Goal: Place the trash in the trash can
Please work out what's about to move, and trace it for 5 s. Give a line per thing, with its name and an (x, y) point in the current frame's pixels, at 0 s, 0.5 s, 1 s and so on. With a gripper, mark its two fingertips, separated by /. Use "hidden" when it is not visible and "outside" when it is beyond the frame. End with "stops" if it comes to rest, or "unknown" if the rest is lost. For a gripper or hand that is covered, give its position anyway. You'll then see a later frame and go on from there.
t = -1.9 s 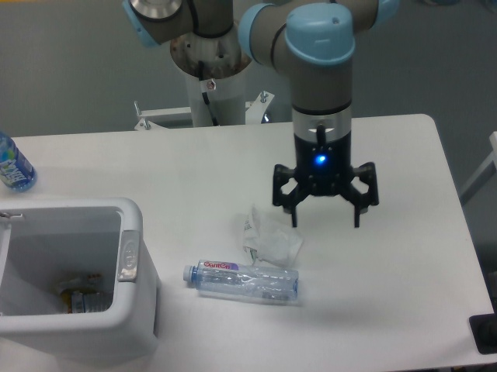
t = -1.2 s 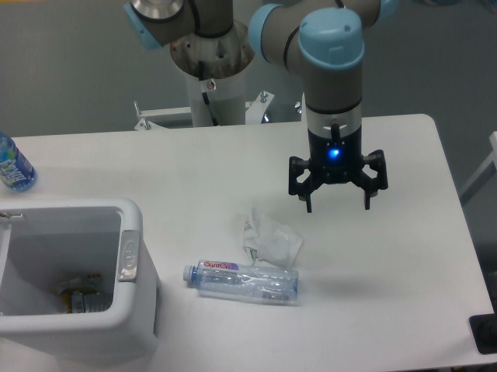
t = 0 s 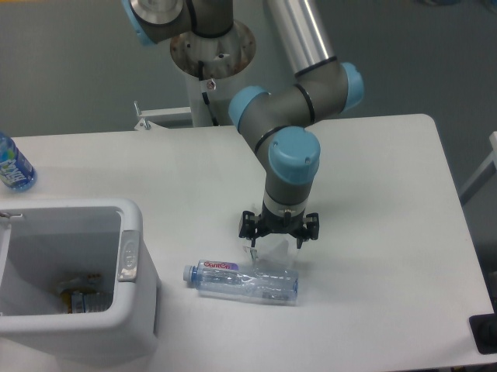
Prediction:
crumpled white wrapper: (272, 239) (272, 241) (280, 244) (293, 241) (311, 233) (256, 247) (181, 268) (105, 288) (89, 293) stops
gripper: (297, 244)/(255, 242) (293, 244)/(259, 243) (284, 242)/(277, 242) (283, 231)/(279, 230) (302, 213)/(297, 213) (266, 223)/(259, 223) (103, 226)/(91, 224) (92, 229)/(18, 207) (226, 235)/(158, 231) (279, 246)/(223, 239) (275, 254)/(239, 227)

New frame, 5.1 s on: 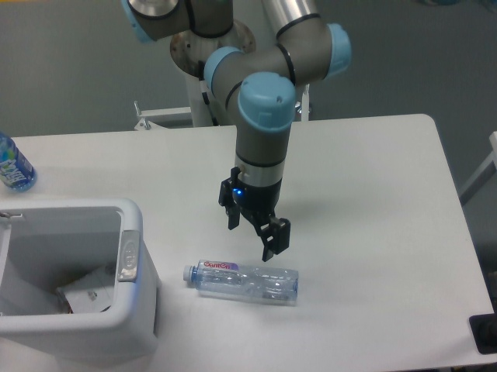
clear plastic bottle: (243, 282) (243, 282) (243, 282) (243, 283) (242, 279) (239, 273) (238, 272) (241, 271) (256, 270) (276, 276) (184, 273)
gripper: (266, 256)/(234, 227) (237, 273)/(216, 239) (229, 289)/(210, 254) (230, 298)/(210, 264) (227, 296)/(209, 268) (227, 294)/(210, 270) (227, 293)/(211, 271) (227, 292)/(213, 273) (251, 294)/(231, 278) (291, 289)/(253, 282) (219, 274)/(170, 269)

